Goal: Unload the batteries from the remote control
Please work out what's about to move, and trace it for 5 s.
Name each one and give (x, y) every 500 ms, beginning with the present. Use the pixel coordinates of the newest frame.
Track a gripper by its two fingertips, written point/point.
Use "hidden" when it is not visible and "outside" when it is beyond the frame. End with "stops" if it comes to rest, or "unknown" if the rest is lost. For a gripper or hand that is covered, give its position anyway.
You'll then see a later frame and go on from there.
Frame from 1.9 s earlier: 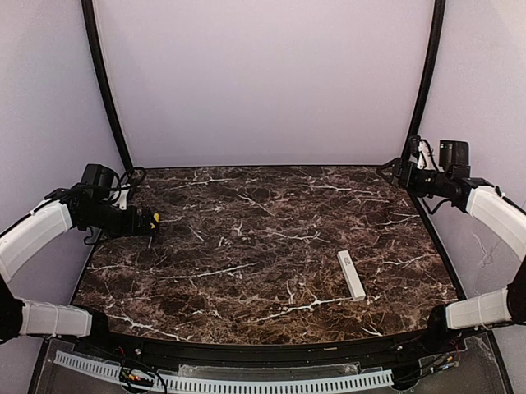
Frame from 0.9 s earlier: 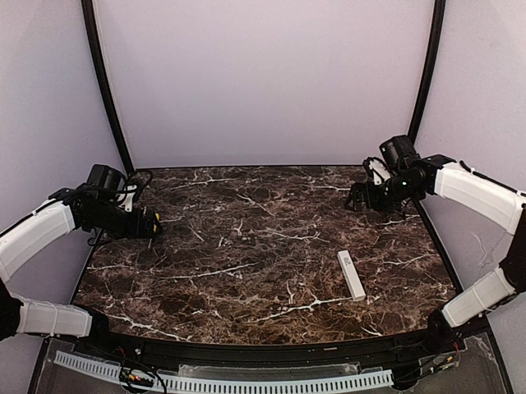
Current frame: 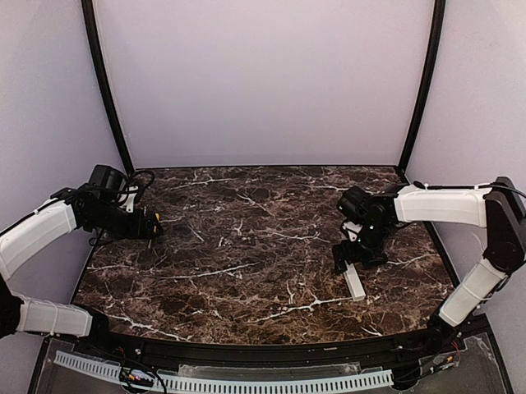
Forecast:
white remote control: (351, 275) (351, 275) (351, 275) (326, 233) (285, 221) (263, 227) (247, 237) (242, 238) (238, 238) (241, 244) (255, 247)
white battery cover: (352, 273) (352, 273) (352, 273) (327, 232) (287, 219) (265, 224) (248, 235) (242, 236) (239, 236) (242, 242) (256, 245)
robot's left gripper: (138, 233)/(163, 232) (139, 233)/(163, 232) (140, 234)/(163, 233) (149, 235)/(170, 233) (178, 229)/(191, 223) (206, 222)/(216, 214) (213, 224)/(223, 217) (217, 226)/(225, 219) (219, 226)/(223, 222) (216, 223)/(224, 220) (214, 197)/(219, 206)
robot's right gripper: (337, 272)/(365, 268) (345, 288)/(365, 284) (350, 290)/(359, 287) (329, 251)/(337, 247) (292, 239)/(298, 231) (266, 248)/(270, 238) (260, 252)/(263, 241) (255, 252)/(257, 241) (252, 251)/(255, 240) (252, 259)/(253, 249) (269, 265)/(270, 255)

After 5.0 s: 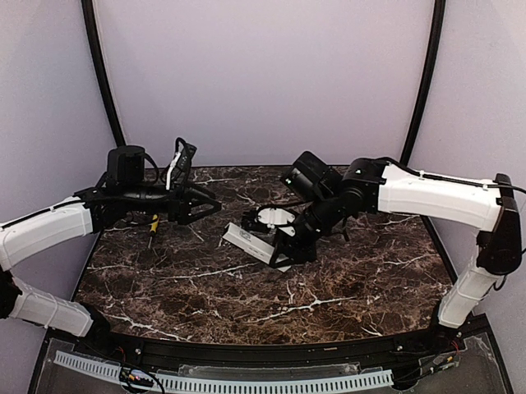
white remote control: (256, 247) (264, 254) (264, 248) (264, 246) (265, 246) (264, 237) (268, 218) (276, 210) (277, 207) stops
white battery cover: (257, 245) (265, 251) (265, 246) (265, 244) (266, 244) (265, 234) (269, 216) (276, 207) (277, 205) stops
robot's left gripper: (216, 198)/(220, 207) (236, 210)/(229, 231) (248, 224)/(241, 244) (253, 229)/(248, 245) (251, 237)/(249, 245) (250, 232)/(249, 241) (253, 213)/(254, 224) (259, 205)/(260, 216) stops
robot's right gripper: (271, 265)/(272, 256) (279, 272)/(279, 263) (278, 267)/(278, 258) (277, 266)/(278, 258) (279, 266)/(280, 258) (290, 250)/(301, 227) (307, 210)/(324, 216) (303, 197)/(309, 213) (295, 202)/(299, 217) (290, 201)/(292, 214) (289, 202)/(289, 208)

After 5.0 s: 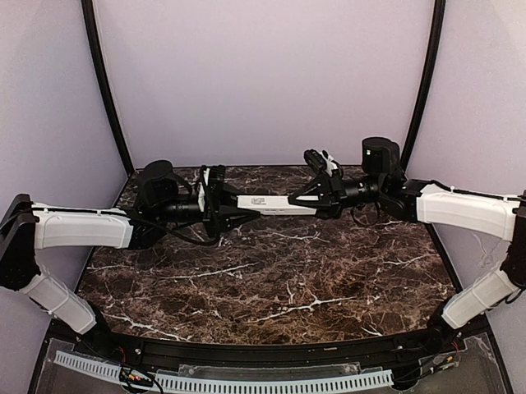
white remote control: (277, 205) (278, 206) (278, 208) (277, 210) (271, 207) (270, 208) (270, 209) (271, 215) stops
white battery cover: (277, 203) (278, 204) (278, 206) (277, 207) (271, 205) (270, 205) (270, 206) (271, 212) stops
robot's left gripper: (260, 202)/(260, 214) (260, 202)/(260, 214) (259, 205)/(259, 217) (259, 207)/(259, 219) (253, 206)/(253, 217) (251, 204)/(250, 216) (251, 206)/(251, 217) (253, 211)/(252, 222) stops
robot's right gripper: (289, 202)/(289, 208) (288, 201)/(289, 214) (292, 204)/(297, 218) (295, 208)/(297, 215) (301, 209)/(302, 217) (316, 204)/(317, 213) (312, 206)/(314, 214) (310, 205)/(312, 212) (308, 206)/(309, 212) (305, 210)/(306, 214) (304, 214)/(304, 214)

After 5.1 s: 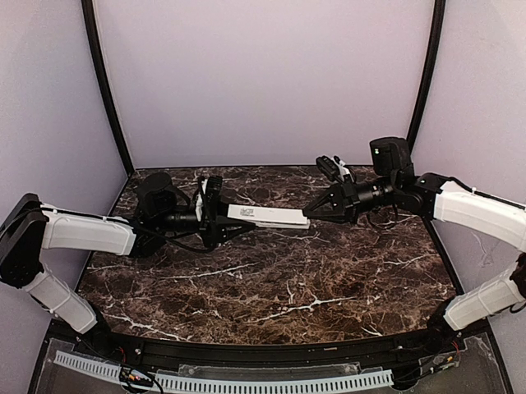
white remote control: (270, 218) (270, 216) (269, 215) (268, 216) (265, 220) (263, 224) (262, 227) (261, 228) (261, 228) (259, 233) (257, 248)
white battery cover: (268, 214) (268, 213) (271, 199) (279, 188) (310, 193) (334, 197) hidden hidden (329, 244) stops
robot's left gripper: (255, 214)/(254, 225) (254, 212)/(254, 223) (253, 211)/(254, 222) (252, 212)/(252, 223) (249, 217)/(249, 227) (246, 222)/(247, 233) (245, 225)/(246, 236) (245, 226)/(246, 236) (245, 226)/(246, 236) (242, 228)/(243, 238) (243, 245)/(245, 254)
robot's right gripper: (304, 214)/(304, 214) (304, 211)/(304, 211) (305, 201)/(305, 201) (313, 187)/(313, 187) (333, 184)/(333, 184) (352, 200)/(353, 200) (355, 219)/(355, 219) (350, 231)/(350, 231) (337, 243)/(344, 238) (321, 232)/(333, 228) (320, 216)/(331, 215)

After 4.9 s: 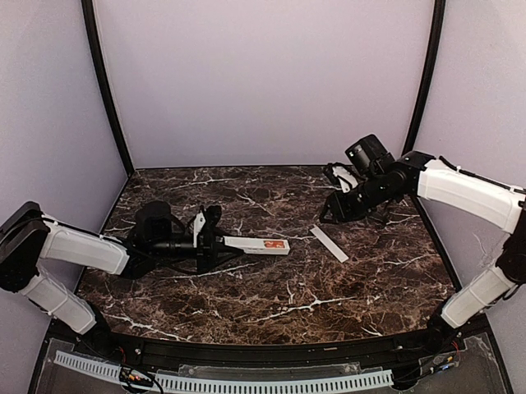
white remote control: (256, 245) (262, 257) (265, 262) (263, 268) stops
robot's left gripper: (241, 243)/(242, 252) (250, 251)/(252, 259) (252, 259)/(254, 267) (251, 258)/(253, 268) (245, 261)/(249, 273) (232, 236)/(244, 261) (175, 211)/(204, 223) (134, 210)/(160, 208) (137, 229)/(158, 229) (143, 233)/(157, 234) (148, 234)/(157, 235)
robot's right gripper: (321, 219)/(332, 218) (321, 207)/(332, 206) (321, 205)/(331, 204) (321, 204)/(331, 203) (322, 208)/(332, 207) (320, 204)/(330, 203) (317, 203)/(327, 202) (309, 206)/(319, 205) (301, 207)/(315, 205) (301, 209)/(315, 207) (299, 211)/(312, 209)

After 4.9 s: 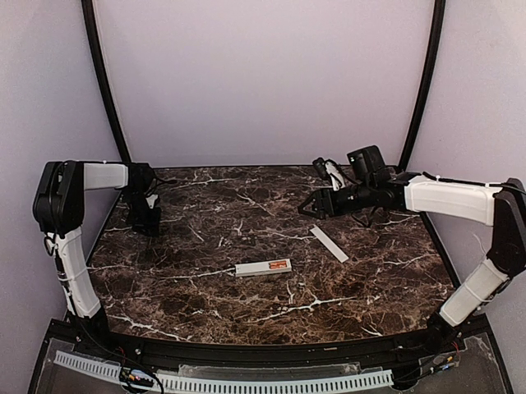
yellow-handled screwdriver: (153, 229) (153, 228) (163, 224) (194, 209) (224, 203) (246, 211) (267, 229) (283, 246) (286, 251) stops
robot's left gripper: (148, 235)/(157, 235) (152, 235)/(156, 235) (157, 233)/(161, 234) (194, 215)/(198, 216) (221, 209)/(224, 212) (245, 216)/(246, 220) (266, 233)/(266, 238) (280, 250)/(279, 256) (282, 254)/(281, 260) stops
robot's right gripper: (299, 210)/(313, 208) (298, 215)/(311, 213) (298, 216)/(312, 213) (299, 216)/(314, 214) (299, 208)/(319, 206) (300, 207)/(317, 207) (301, 215)/(316, 226) (295, 224)/(312, 238) (286, 241)/(301, 250) (284, 246)/(296, 252) (285, 252)/(295, 256)

